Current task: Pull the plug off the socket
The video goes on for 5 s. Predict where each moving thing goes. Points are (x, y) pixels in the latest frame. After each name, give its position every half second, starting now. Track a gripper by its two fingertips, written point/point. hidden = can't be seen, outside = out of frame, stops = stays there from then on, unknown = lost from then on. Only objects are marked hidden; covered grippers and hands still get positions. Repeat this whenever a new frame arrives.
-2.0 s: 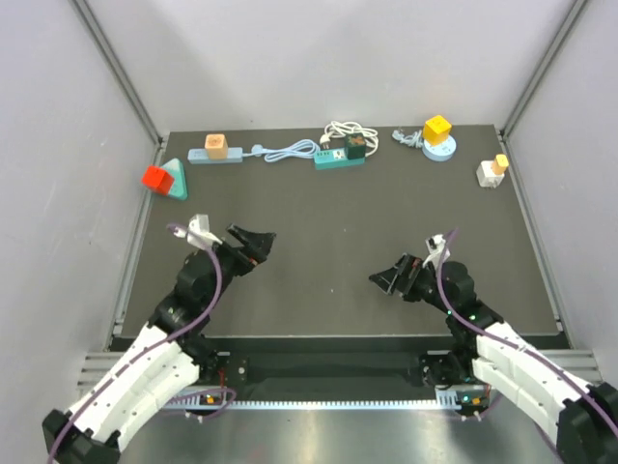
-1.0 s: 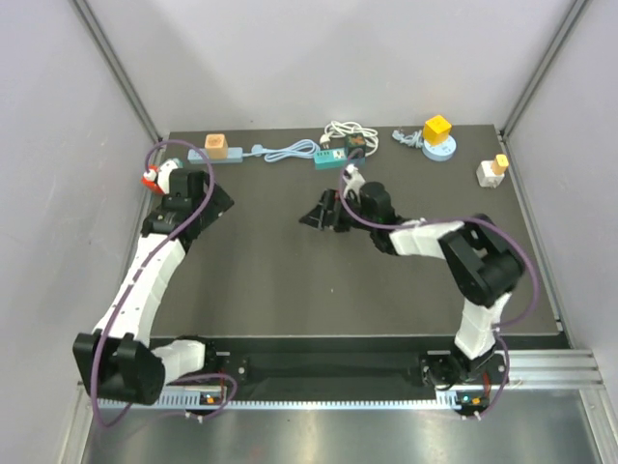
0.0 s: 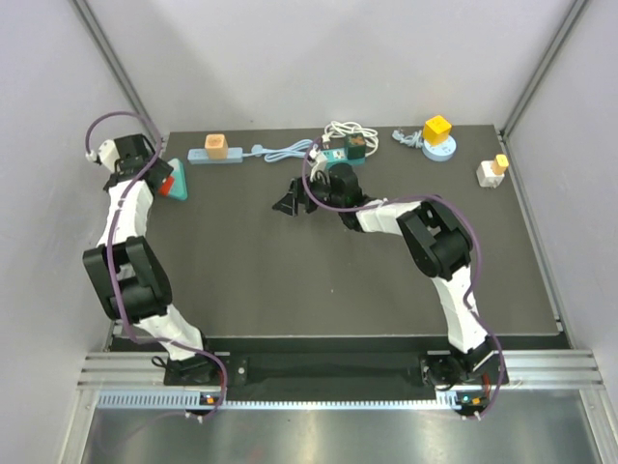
red cube plug: (157, 180) (158, 179) (159, 180) (159, 181) (160, 184) (168, 198) (183, 229) (189, 244) (192, 246) stops
teal triangular socket: (174, 181) (174, 181) (174, 181) (174, 181) (174, 183) (181, 197) (198, 227) (202, 241) (205, 243) stops
robot's left gripper: (142, 202)/(161, 176) (154, 216)/(165, 189) (148, 194)/(159, 166) (150, 194)/(160, 167) (152, 192)/(159, 173) (160, 207)/(168, 187) (176, 241)/(186, 220) (178, 250)/(189, 230) (182, 252)/(193, 233) (184, 254)/(195, 236) (187, 256)/(198, 238)
robot's right gripper: (273, 207)/(289, 199) (272, 203)/(286, 195) (274, 196)/(287, 190) (275, 199)/(288, 193) (273, 197)/(285, 192) (257, 206)/(269, 200) (228, 217)/(240, 214) (212, 223)/(224, 222) (208, 232)/(219, 233) stops

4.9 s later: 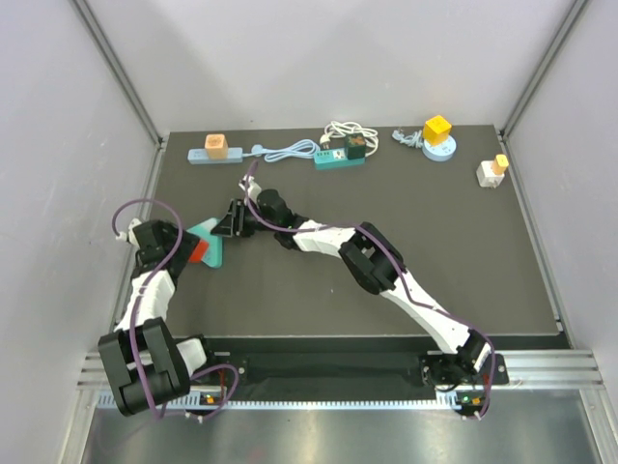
red cube plug: (194, 248) (195, 247) (192, 250) (188, 246) (189, 234) (190, 232) (192, 221) (194, 197) (210, 198) (227, 204) (234, 204)
teal triangular socket: (207, 243) (207, 241) (205, 243) (201, 238) (204, 227) (205, 222) (211, 230) (219, 239) (243, 270) (238, 304) (235, 303)
robot's left gripper: (187, 256)/(197, 237) (189, 256)/(198, 237) (186, 259)/(196, 239) (182, 255)/(189, 234) (184, 243)/(190, 222) (185, 242)/(189, 219) (186, 228)/(193, 206) (185, 207)/(195, 187) (192, 207)/(205, 189) (220, 212)/(234, 196) (225, 213)/(239, 198)
robot's right gripper: (210, 235)/(218, 235) (209, 233)/(214, 233) (208, 235)/(213, 235) (203, 228)/(209, 228) (205, 218)/(211, 218) (205, 214)/(212, 213) (217, 215)/(224, 215) (228, 231)/(234, 231) (252, 254)/(256, 253) (241, 298)/(244, 295) (239, 290)/(244, 287)

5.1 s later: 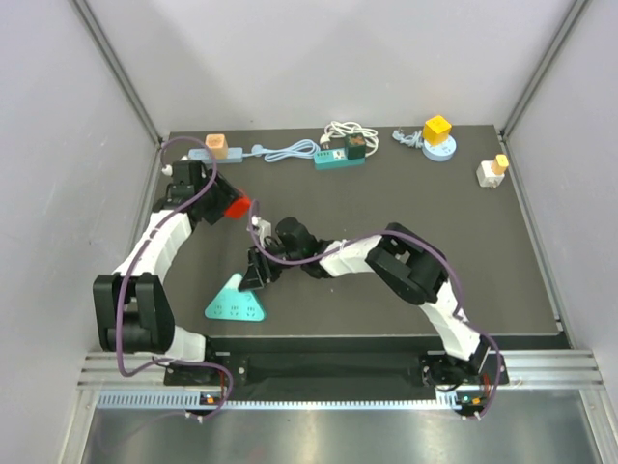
red cube plug: (236, 204) (248, 199) (256, 192) (245, 197) (237, 210) (237, 211) (237, 211) hidden hidden (237, 211) (237, 211)
robot's left gripper: (227, 211)/(241, 195) (238, 205)/(254, 191) (253, 195)/(264, 180) (239, 206)/(245, 188) (232, 223)/(238, 201) (218, 217)/(225, 189) (236, 204)/(251, 185) (253, 198)/(272, 185) (247, 167)/(268, 156) (238, 159)/(259, 150) (237, 164)/(257, 156)
robot's right gripper: (239, 288)/(246, 283) (270, 265)/(287, 255) (314, 220)/(336, 216) (312, 222)/(332, 218) (309, 221)/(328, 218) (306, 221)/(324, 217) (313, 227)/(331, 223) (328, 230)/(350, 229) (316, 161)/(343, 160) (304, 142)/(327, 138) (309, 147)/(329, 147)

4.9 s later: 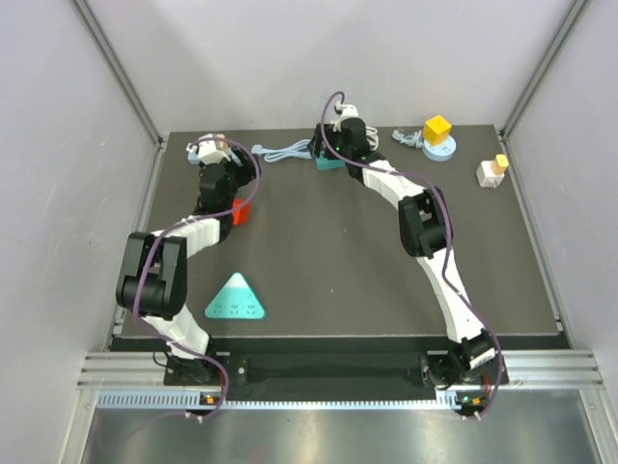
dark green cube plug: hidden hidden hidden (376, 146) (375, 146) hidden hidden hidden hidden (377, 169) (377, 169)
teal power strip with white cord: (340, 159) (357, 164) (361, 165) (364, 165) (363, 165) (364, 165) (369, 178) (369, 191) stops
robot's left gripper: (236, 163)/(256, 155) (247, 165)/(264, 159) (275, 164)/(292, 160) (304, 164)/(323, 165) (304, 164)/(323, 164) (305, 165)/(324, 166) (322, 174)/(340, 175) (340, 191)/(357, 191) (354, 193)/(367, 191) (360, 193)/(370, 190) (362, 192)/(372, 188)
robot's right gripper: (308, 147)/(329, 146) (335, 157)/(358, 156) (355, 143)/(384, 145) (364, 132)/(390, 140) (363, 136)/(386, 146) (366, 139)/(383, 146) (368, 151)/(386, 155) (367, 167)/(385, 171) stops

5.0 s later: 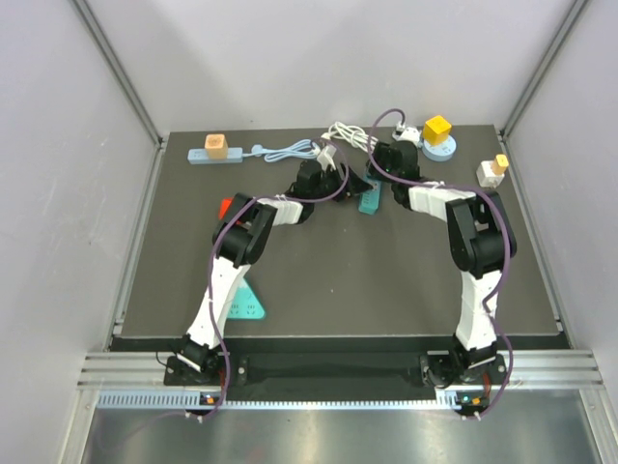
dark green cube plug: (377, 169) (379, 170) (379, 169) (380, 170) (382, 171) (382, 170) (388, 172) (397, 173) (405, 167) (410, 162) (401, 163)
robot's left gripper: (361, 192)/(372, 188) (362, 192)/(372, 187) (364, 191)/(370, 187) (365, 191)/(371, 188) (366, 190)/(372, 187) (365, 190)/(371, 186) (365, 189)/(372, 185) (373, 195)/(380, 191) (375, 197)/(382, 194) (366, 190)/(373, 186) (358, 190)/(366, 187)
robot's right gripper: (368, 165)/(385, 168) (372, 165)/(387, 170) (371, 164)/(386, 169) (367, 169)/(386, 175) (367, 172)/(387, 178) (371, 169)/(386, 173) (378, 168)/(392, 175) (391, 174)/(402, 183) (389, 176)/(403, 184) (408, 158)/(419, 168) (396, 160)/(409, 167)

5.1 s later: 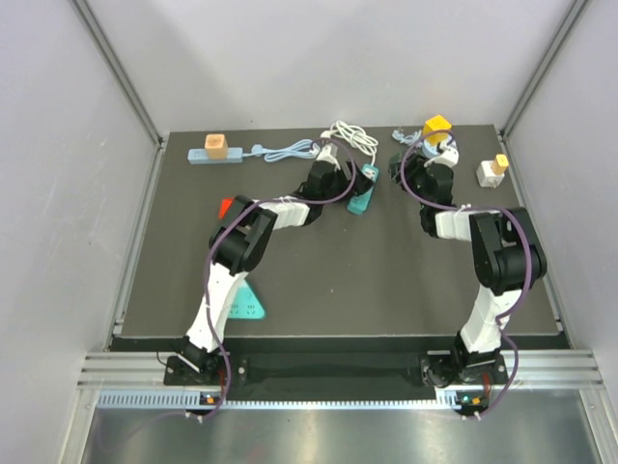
dark green cube plug: (399, 163) (378, 162) (301, 189) (280, 197) (276, 200) stops
teal power strip with white cord: (363, 189) (361, 190) (361, 190) (361, 190) (361, 190) (361, 190) (361, 190) (361, 190) (363, 193) (377, 218) (393, 283)
robot's left gripper: (351, 191)/(370, 185) (309, 195)/(335, 194) (250, 173)/(275, 167) (236, 169)/(261, 161) (238, 170)/(262, 162) (237, 170)/(261, 163) (236, 169)/(261, 161) (240, 166)/(264, 159) (242, 167)/(265, 160) (246, 168)/(269, 161) (258, 172)/(280, 166)
robot's right gripper: (392, 165)/(406, 172) (369, 165)/(382, 168) (294, 194)/(303, 191) (273, 216)/(280, 212) (262, 217)/(270, 212) (269, 207)/(286, 199) (327, 150)/(356, 151) (350, 168)/(373, 171) (356, 177)/(373, 180) (378, 201)/(392, 203) (379, 268)/(394, 272)

